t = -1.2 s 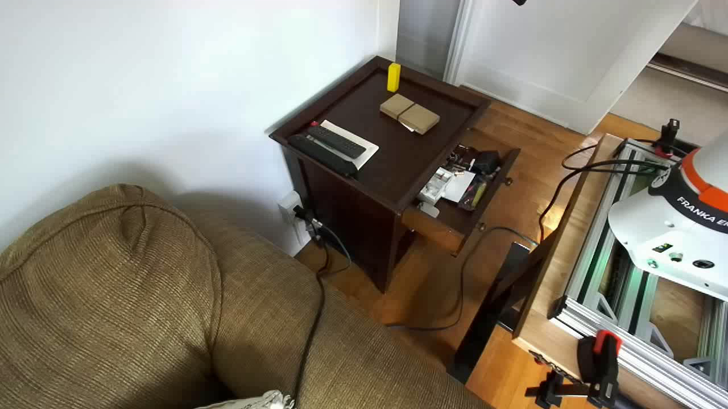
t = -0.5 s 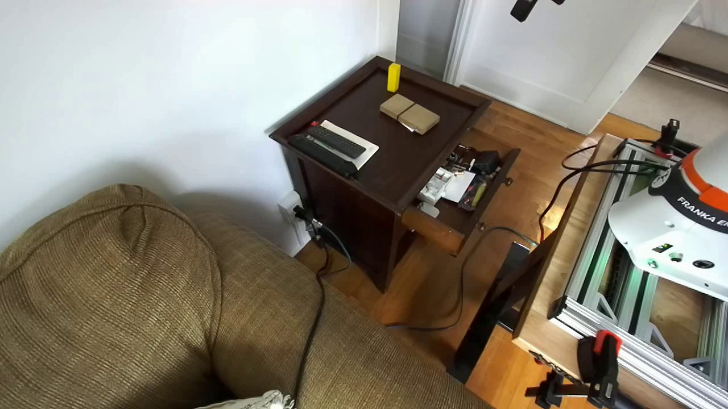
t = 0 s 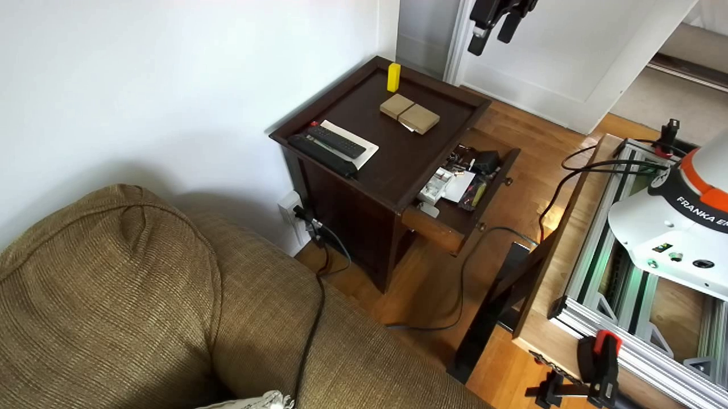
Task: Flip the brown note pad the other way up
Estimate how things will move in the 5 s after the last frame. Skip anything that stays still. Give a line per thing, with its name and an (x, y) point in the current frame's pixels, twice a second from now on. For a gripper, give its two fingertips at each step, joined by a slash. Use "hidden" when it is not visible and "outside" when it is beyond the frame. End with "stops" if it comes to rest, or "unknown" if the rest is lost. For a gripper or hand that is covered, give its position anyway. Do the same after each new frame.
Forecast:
brown note pad: (409, 114) (409, 114) (409, 114) (409, 114) (409, 114) (409, 114) (409, 114) (407, 115) (394, 119) (383, 122) (373, 122)
gripper: (501, 41)/(475, 53) (449, 60)/(428, 72) (432, 80)/(412, 89) (427, 85)/(407, 94) (425, 84)/(405, 93) (433, 101)/(414, 110) (425, 112)/(409, 119) (419, 115)/(403, 119) (405, 121)/(393, 122) (396, 116)/(390, 116) (382, 113)/(378, 112)

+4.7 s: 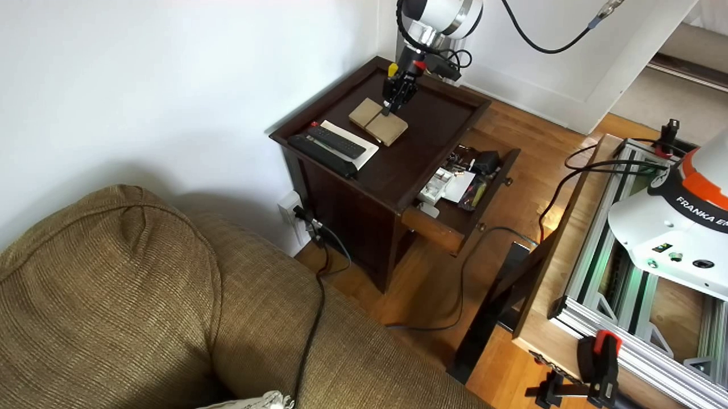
brown note pad: (379, 122) (368, 122) (357, 122) (377, 104) (394, 103) (403, 97) (409, 96) (404, 109) (402, 116) (400, 122) (399, 126)
gripper: (391, 115)/(386, 115) (375, 110)/(371, 109) (368, 111)/(364, 111) (387, 91)/(382, 91) (401, 93)/(396, 97) (408, 81)/(404, 87) (413, 83)/(410, 90) (406, 96)/(402, 103) (403, 108)/(393, 123) (401, 112)/(381, 133) (414, 83)/(391, 92)

